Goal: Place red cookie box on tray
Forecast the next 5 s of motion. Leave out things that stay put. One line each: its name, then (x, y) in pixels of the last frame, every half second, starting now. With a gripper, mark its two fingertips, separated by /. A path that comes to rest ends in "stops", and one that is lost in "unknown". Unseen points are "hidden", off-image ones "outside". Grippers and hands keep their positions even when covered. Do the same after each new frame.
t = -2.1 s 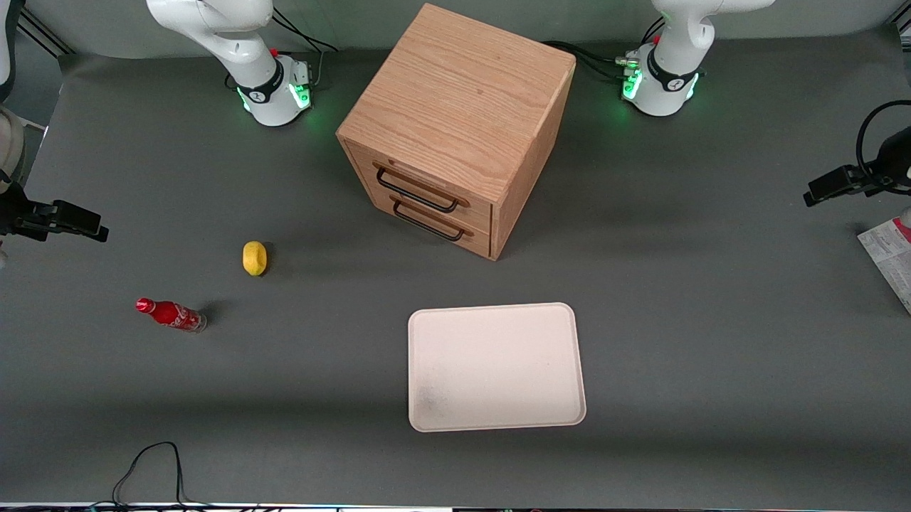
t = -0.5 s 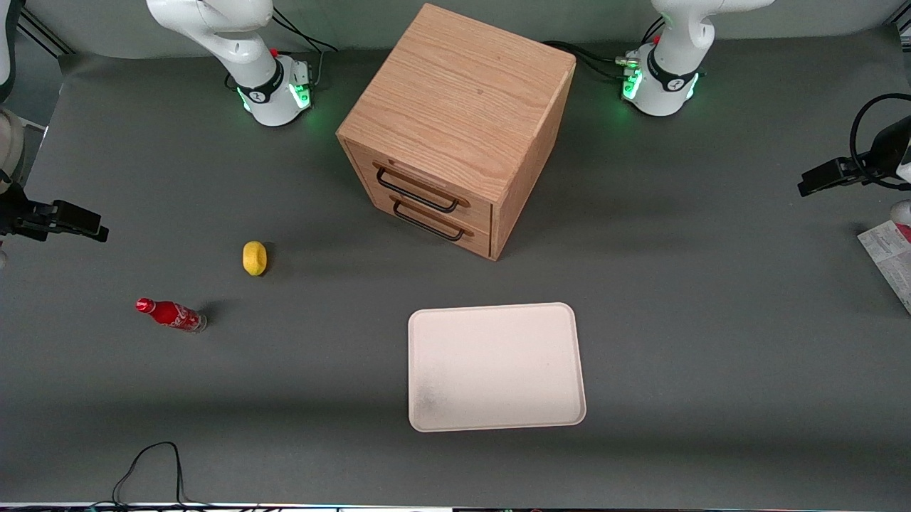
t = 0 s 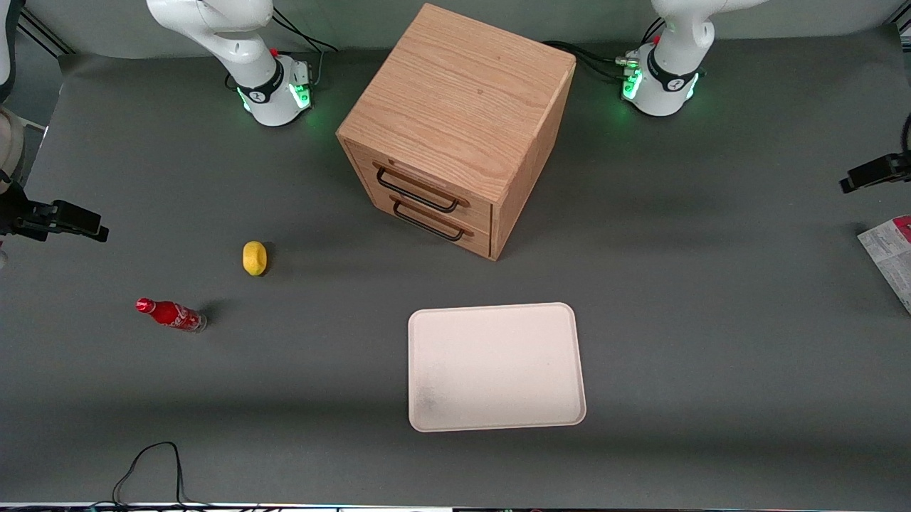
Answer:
gripper: (844, 187)/(901, 176) outside outside outside outside outside outside (910, 274)/outside (907, 277)/outside outside outside

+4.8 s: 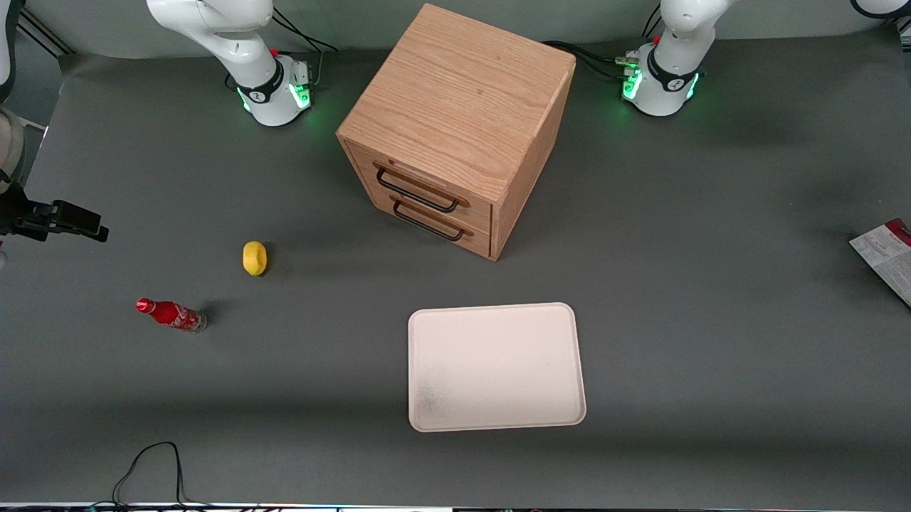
red cookie box: (900, 265) (908, 253) (899, 242) (889, 231) (875, 222) (761, 261) (648, 301) (563, 332) (562, 340) (560, 347) (559, 351)
gripper: outside outside outside outside (883, 230)/(885, 230) (714, 281)/(716, 280) (590, 330)/(591, 330) (563, 342)/(564, 342) (560, 351)/(562, 351) (559, 355)/(562, 355) (546, 357)/(578, 355)

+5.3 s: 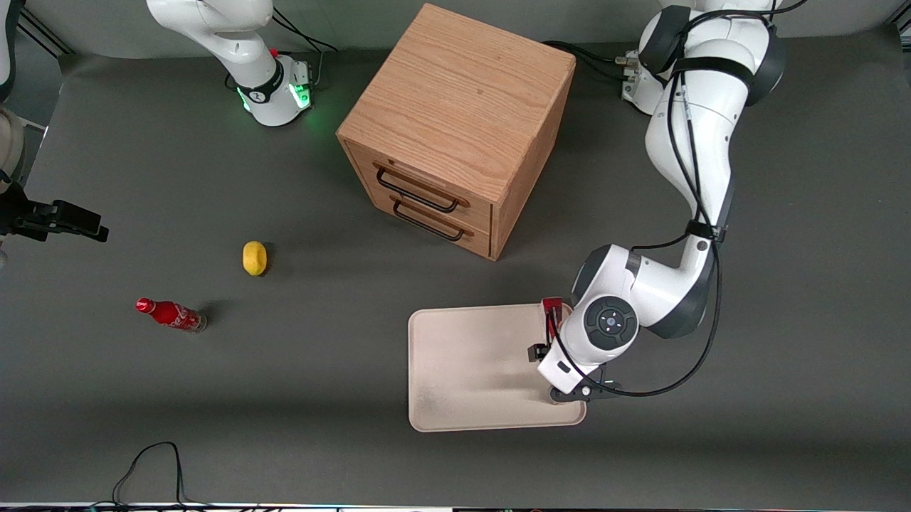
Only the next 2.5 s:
gripper: (542, 358)/(584, 355) (578, 357)/(623, 353) (685, 336)/(737, 330) (763, 256)/(819, 249) (779, 215)/(840, 205) (801, 195)/(858, 183)

